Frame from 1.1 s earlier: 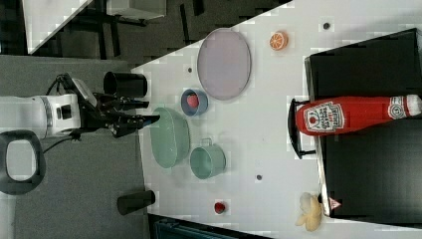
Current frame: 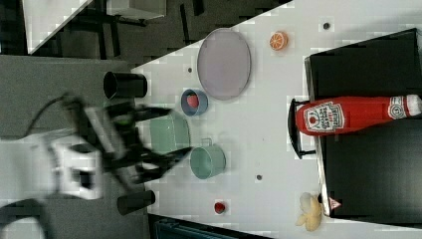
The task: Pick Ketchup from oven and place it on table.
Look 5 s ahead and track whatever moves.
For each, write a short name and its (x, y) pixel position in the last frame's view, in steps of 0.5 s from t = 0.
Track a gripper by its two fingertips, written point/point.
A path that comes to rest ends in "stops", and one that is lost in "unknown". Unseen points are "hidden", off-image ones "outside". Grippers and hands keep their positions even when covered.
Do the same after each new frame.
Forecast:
red plush ketchup bottle: (353, 114) (353, 114) (353, 114) (356, 115) (359, 117) (311, 114) (262, 111) (216, 112) (184, 116) (213, 122) (243, 128)
black robot gripper: (193, 149)/(170, 110) (274, 148)/(255, 105) (337, 145)/(320, 101) (340, 139)/(326, 102) (343, 133)/(331, 102) (296, 133)/(283, 101) (248, 132)/(236, 100) (208, 132)/(195, 107) (182, 135)/(169, 118) (210, 139)/(198, 122) (239, 143)/(227, 125)

